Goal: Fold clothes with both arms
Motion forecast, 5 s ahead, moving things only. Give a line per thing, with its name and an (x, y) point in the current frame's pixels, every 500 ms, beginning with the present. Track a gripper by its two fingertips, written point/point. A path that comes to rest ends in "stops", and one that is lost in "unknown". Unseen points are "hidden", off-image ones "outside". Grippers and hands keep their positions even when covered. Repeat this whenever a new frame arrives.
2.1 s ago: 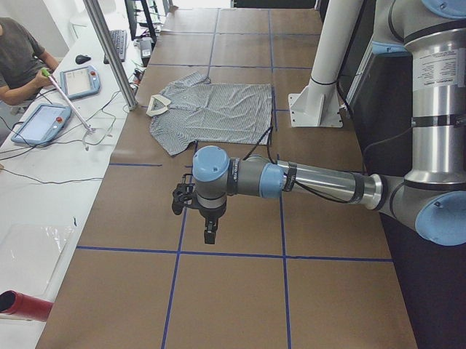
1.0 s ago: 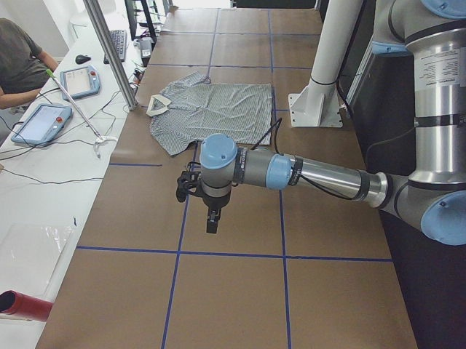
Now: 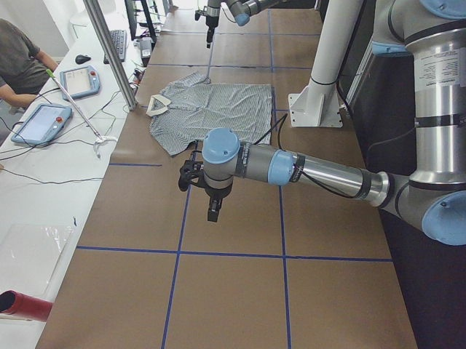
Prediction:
robot's left gripper: (214, 217)/(220, 192) (215, 208)/(221, 183) (218, 208)/(223, 183) (220, 208)/(225, 183) (220, 206)/(225, 181) (220, 206)/(225, 181) (220, 204)/(225, 179) (221, 199)/(226, 174) (221, 197)/(226, 172) (209, 185)/(217, 161) (179, 167)/(183, 147)
robot's right gripper: (209, 49)/(212, 44) (196, 67)/(201, 62) (195, 72)/(199, 68) (193, 75)/(197, 71) (195, 74)/(197, 73) (195, 73)/(195, 73) (192, 81)/(192, 81) (187, 88)/(187, 88) (182, 89)/(182, 89) (179, 88)/(185, 84) (190, 73)/(197, 71)

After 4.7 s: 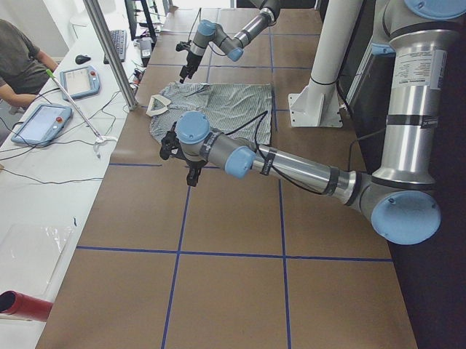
robot's left gripper: (196, 180)/(203, 158) (179, 158)/(182, 140) (170, 152)/(171, 137) (166, 156)/(168, 143) (170, 157)/(172, 146) (172, 156)/(172, 152) (171, 160)/(171, 154) (170, 158)/(171, 153) (171, 147)/(171, 147) (177, 126)/(177, 126) (177, 123)/(177, 123)
robot's right gripper: (182, 84)/(190, 80) (194, 68)/(200, 66) (205, 53)/(211, 55) (211, 49)/(216, 51) (211, 49)/(217, 51) (210, 48)/(217, 51) stops

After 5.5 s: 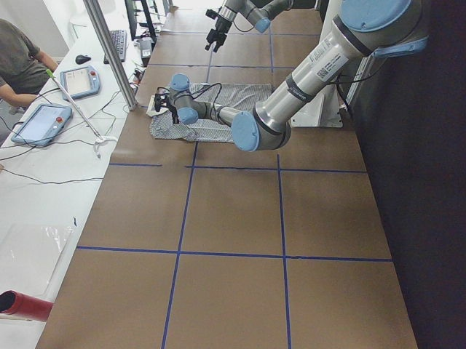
robot's left gripper: (175, 122)/(175, 121) (173, 121)/(173, 120) (177, 122)/(177, 112) (195, 123)/(194, 110) (203, 131)/(201, 118) (209, 129)/(206, 116) (211, 127)/(209, 114) (211, 126)/(209, 113) (211, 126)/(209, 113) (211, 125)/(209, 112) (225, 129)/(223, 115)
robot's right gripper: (207, 51)/(215, 53) (207, 51)/(215, 53) (208, 54)/(216, 56) (230, 73)/(237, 71) (254, 87)/(261, 83) (261, 88)/(267, 83) (264, 87)/(269, 83) (267, 88)/(272, 84) (269, 88)/(272, 86) (271, 87)/(271, 87) (272, 85)/(272, 85)

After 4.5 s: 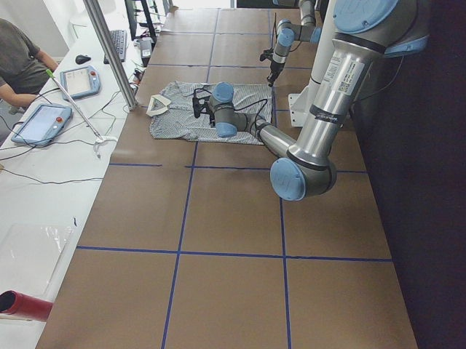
striped polo shirt: (212, 112) (212, 112) (212, 112) (212, 112) (212, 112) (212, 112) (214, 111) (223, 111) (220, 111) (213, 112) (209, 112)
robot's left gripper: (211, 124)/(209, 111) (227, 130)/(225, 117) (257, 143)/(253, 132) (268, 148)/(264, 139) (271, 147)/(268, 141) (270, 141)/(270, 141) (276, 130)/(276, 130) (295, 119)/(295, 119) (271, 116)/(271, 116) (230, 120)/(229, 120) (201, 126)/(201, 126)
robot's right gripper: (271, 87)/(271, 87) (272, 85)/(272, 84) (272, 84)/(273, 84) (273, 84)/(273, 84) (273, 84)/(273, 84) (273, 84)/(273, 84) (275, 81)/(275, 81) (280, 72)/(280, 72) (258, 68)/(258, 68) (227, 68)/(227, 68) (205, 73)/(205, 73)

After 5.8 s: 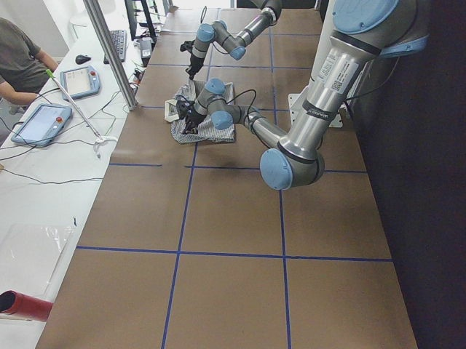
striped polo shirt: (202, 112) (202, 112) (202, 113) (202, 113) (202, 113) (202, 113) (202, 113) (202, 113) (216, 108) (230, 103) (237, 100)
robot's left gripper: (186, 134)/(185, 134) (184, 139)/(184, 139) (184, 139)/(184, 136) (185, 134)/(184, 130) (188, 132)/(188, 128) (189, 131)/(188, 127) (189, 132)/(188, 128) (189, 132)/(188, 128) (189, 130)/(188, 127) (194, 120)/(193, 116) (211, 109)/(210, 104)
robot's right gripper: (192, 79)/(192, 79) (191, 82)/(193, 81) (190, 84)/(193, 83) (201, 74)/(206, 73) (217, 76)/(224, 75) (225, 83)/(233, 81) (227, 85)/(235, 84) (229, 85)/(233, 84) (234, 81)/(234, 81) (262, 74)/(263, 74) (283, 75)/(285, 74)

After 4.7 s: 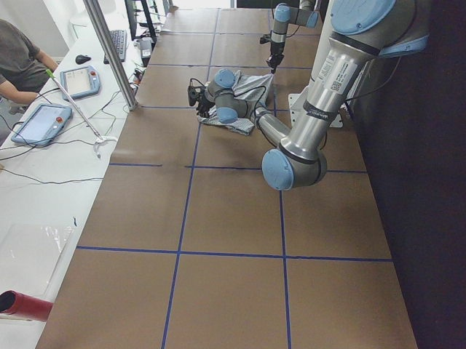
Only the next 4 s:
robot's left gripper: (199, 115)/(199, 111) (218, 112)/(217, 106) (245, 126)/(242, 117) (254, 129)/(250, 121) (255, 132)/(252, 125) (255, 131)/(253, 126) (258, 132)/(255, 127) (259, 133)/(257, 129) (259, 132)/(259, 132)
robot's right gripper: (274, 74)/(274, 74) (281, 74)/(286, 71) (260, 64)/(270, 61) (255, 64)/(265, 61) (254, 65)/(265, 62) stops

